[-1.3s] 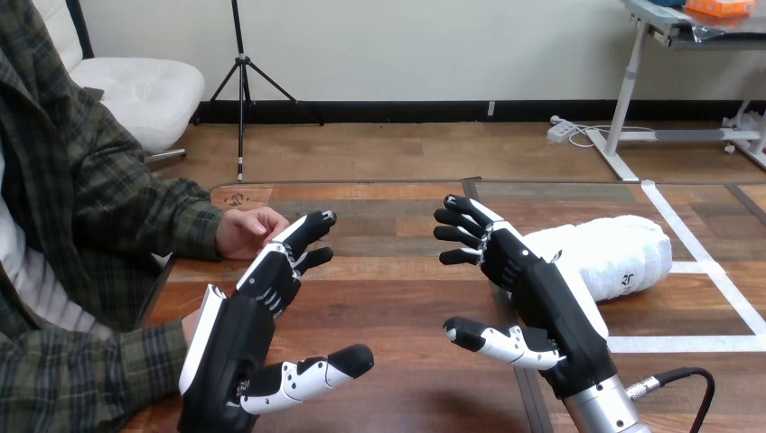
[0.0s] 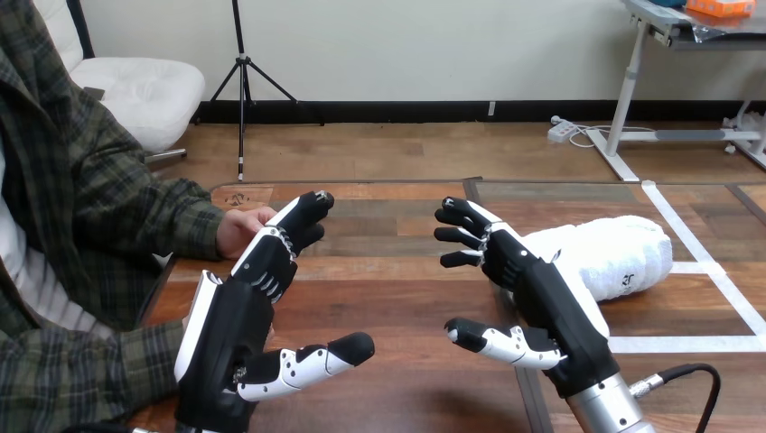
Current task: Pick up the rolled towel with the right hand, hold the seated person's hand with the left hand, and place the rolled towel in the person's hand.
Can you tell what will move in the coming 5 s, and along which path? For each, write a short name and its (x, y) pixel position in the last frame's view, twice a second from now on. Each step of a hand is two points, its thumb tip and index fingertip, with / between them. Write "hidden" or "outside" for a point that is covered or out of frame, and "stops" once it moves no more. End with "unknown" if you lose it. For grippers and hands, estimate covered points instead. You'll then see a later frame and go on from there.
left robot hand: (370, 344)/(329, 196) (378, 346)/(338, 197) (386, 348)/(346, 199) (394, 350)/(354, 200) (395, 355)/(353, 198) (399, 363)/(357, 201) (399, 366)/(353, 200) (397, 375)/(349, 205) (395, 387)/(345, 211) (393, 398)/(341, 218) (385, 411)/(335, 222)
right robot hand: (448, 328)/(444, 203) (481, 311)/(475, 184) (515, 293)/(505, 164) (548, 276)/(536, 145) (548, 285)/(528, 153) (558, 302)/(527, 171) (566, 315)/(521, 187) (569, 319)/(529, 199) (572, 322)/(541, 211) (574, 324)/(553, 222) (563, 317)/(547, 219)
human hand on the right: (267, 232)/(286, 227) (265, 233)/(280, 233) (263, 234)/(275, 238) (261, 234)/(269, 244) stops

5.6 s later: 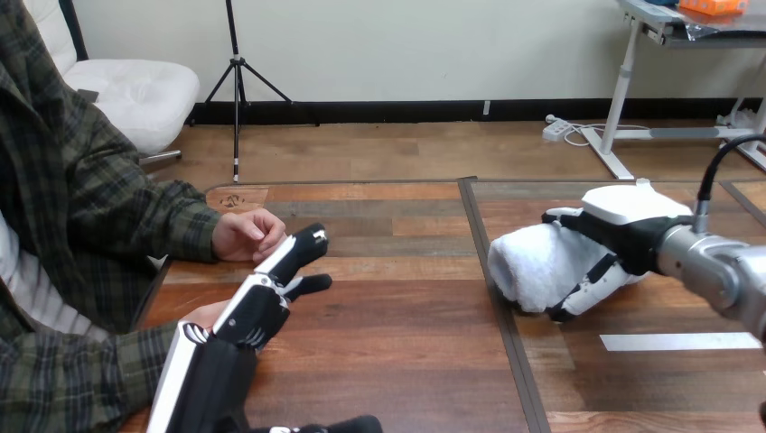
rolled white towel: (574, 261) (565, 260) (558, 260) (554, 272) (552, 285) (557, 298) (553, 310) (538, 321) (524, 324) (514, 318) (505, 298)
left robot hand: (377, 426)/(323, 232) (394, 429)/(347, 238) (391, 431)/(360, 243) (384, 431)/(356, 248) (378, 431)/(355, 250) (379, 431)/(359, 247) (379, 431)/(360, 248) (380, 431)/(360, 247) (382, 431)/(361, 247) (383, 431)/(363, 250) (383, 431)/(367, 255)
right robot hand: (549, 315)/(543, 218) (533, 315)/(530, 218) (516, 316)/(521, 220) (515, 313)/(517, 231) (514, 312)/(515, 242) (512, 319)/(519, 257) (504, 328)/(516, 269) (490, 338)/(501, 279) (478, 336)/(494, 279) (474, 324)/(494, 268) (482, 299)/(496, 241)

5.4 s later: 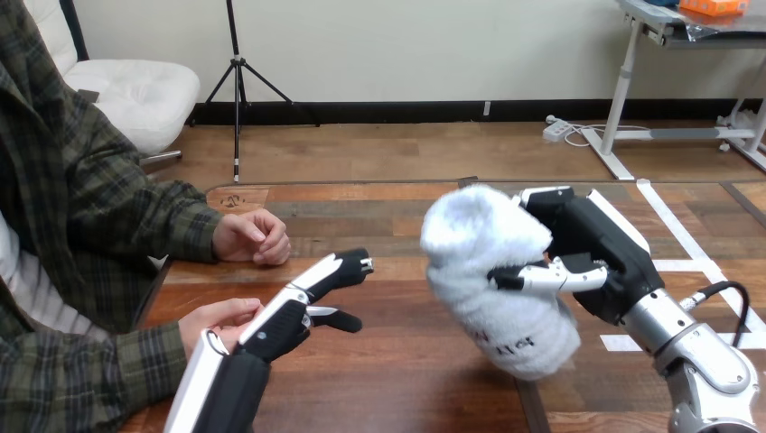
rolled white towel: (498, 281) (499, 272) (498, 277) (499, 282) (500, 283) (502, 286) (506, 287) (515, 281) (526, 279) (541, 276) (555, 273)
left robot hand: (383, 431)/(370, 260) (381, 431)/(368, 269) (371, 431)/(342, 254) (327, 423)/(290, 236) (270, 415)/(231, 230) (238, 407)/(206, 239) (218, 400)/(197, 252) (195, 403)/(185, 267) (183, 418)/(179, 291) (180, 420)/(178, 302) (178, 422)/(176, 313)
right robot hand: (488, 278)/(498, 216) (495, 270)/(504, 206) (496, 276)/(506, 210) (496, 281)/(506, 215) (496, 282)/(508, 216) (500, 286)/(511, 217) (508, 290)/(517, 218) (523, 289)/(529, 213) (537, 298)/(542, 208) (556, 304)/(557, 203) (576, 310)/(572, 198)

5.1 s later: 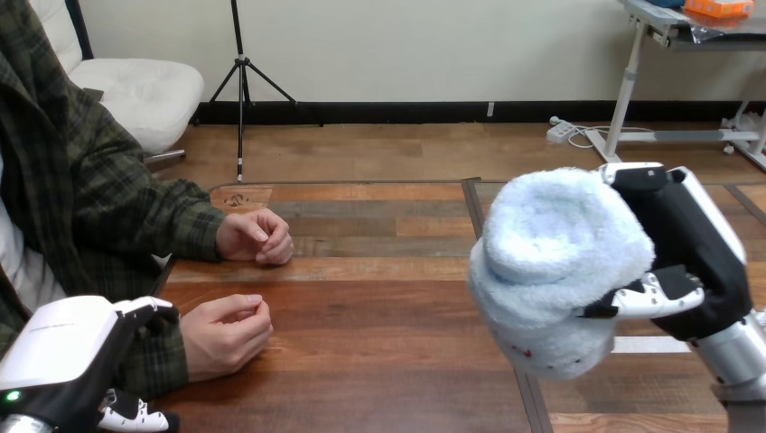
rolled white towel: (557, 273) (569, 273) (572, 275) (574, 283) (578, 291) (573, 296) (553, 305) (532, 305) (510, 289) (488, 270) (462, 257)
left robot hand: (177, 422)/(176, 315) (176, 413)/(170, 316) (177, 400)/(174, 319) (184, 389)/(175, 313) (187, 383)/(176, 312) (193, 380)/(178, 312) (207, 381)/(182, 301) (217, 357)/(195, 280) (230, 347)/(207, 271) (244, 343)/(220, 266) (262, 337)/(235, 259)
right robot hand: (578, 311)/(574, 197) (597, 318)/(590, 195) (603, 325)/(596, 196) (609, 335)/(600, 202) (614, 344)/(602, 208) (608, 347)/(594, 211) (590, 354)/(569, 220) (567, 348)/(544, 221) (545, 327)/(521, 205) (522, 304)/(498, 185) (493, 289)/(468, 173)
human hand on the left: (261, 299)/(264, 303) (262, 301)/(266, 305) (263, 301)/(267, 305) (263, 295)/(266, 300) (255, 297)/(257, 299) (237, 308)/(243, 303) (224, 288)/(240, 288) (220, 250)/(246, 253) (230, 240)/(262, 246) (243, 237)/(281, 246) (258, 230)/(307, 259)

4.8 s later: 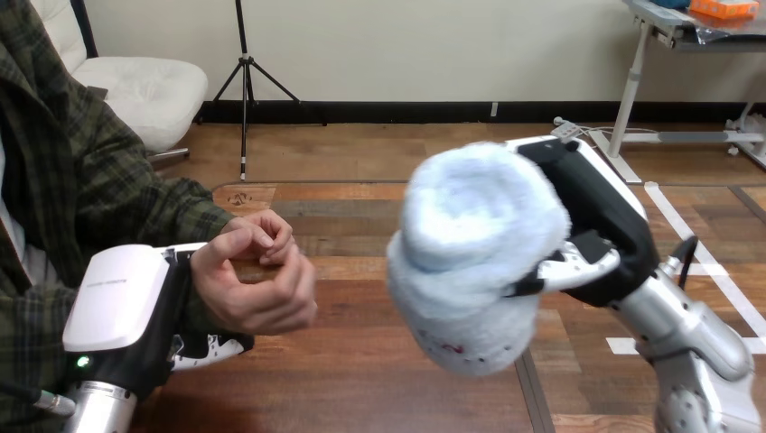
rolled white towel: (475, 258) (442, 256) (410, 254) (385, 254) (374, 256) (375, 254) (372, 252) (369, 252) (368, 252) (367, 250) (360, 244)
left robot hand: (253, 341)/(227, 263) (276, 332)/(247, 252) (299, 323)/(267, 241) (314, 323)/(282, 235) (319, 333)/(291, 236) (326, 335)/(295, 239) (328, 336)/(294, 238) (329, 337)/(293, 239) (330, 337)/(293, 237) (331, 336)/(292, 231) (331, 332)/(287, 221)
right robot hand: (509, 291)/(483, 173) (470, 287)/(445, 173) (432, 283)/(406, 172) (403, 282)/(377, 173) (392, 284)/(365, 177) (391, 283)/(368, 177) (386, 280)/(365, 175) (383, 279)/(363, 175) (382, 276)/(364, 172) (383, 270)/(369, 165) (393, 254)/(370, 154)
human hand on the left: (250, 236)/(292, 246) (271, 221)/(331, 277) (292, 206)/(369, 307) (301, 201)/(387, 321) (295, 209)/(375, 311) (296, 214)/(371, 307) (293, 217)/(364, 303) (290, 220)/(364, 301) (289, 219)/(364, 295) (287, 217)/(363, 289) (279, 214)/(357, 283)

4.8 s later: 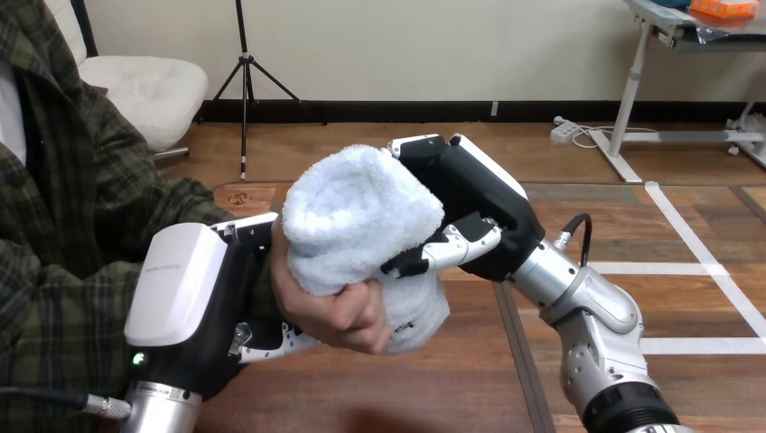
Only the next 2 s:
rolled white towel: (366, 249) (349, 238) (346, 232) (352, 225) (350, 225)
left robot hand: (332, 335)/(292, 227) (329, 328)/(280, 212) (332, 328)/(275, 188) (332, 327)/(262, 170) (334, 322)/(253, 161)
right robot hand: (383, 267)/(371, 161) (407, 236)/(367, 144) (432, 218)/(364, 124) (453, 212)/(385, 117) (477, 213)/(414, 119)
human hand on the left: (286, 215)/(361, 286) (269, 213)/(351, 280) (273, 196)/(359, 273) (292, 191)/(379, 258) (299, 187)/(386, 242)

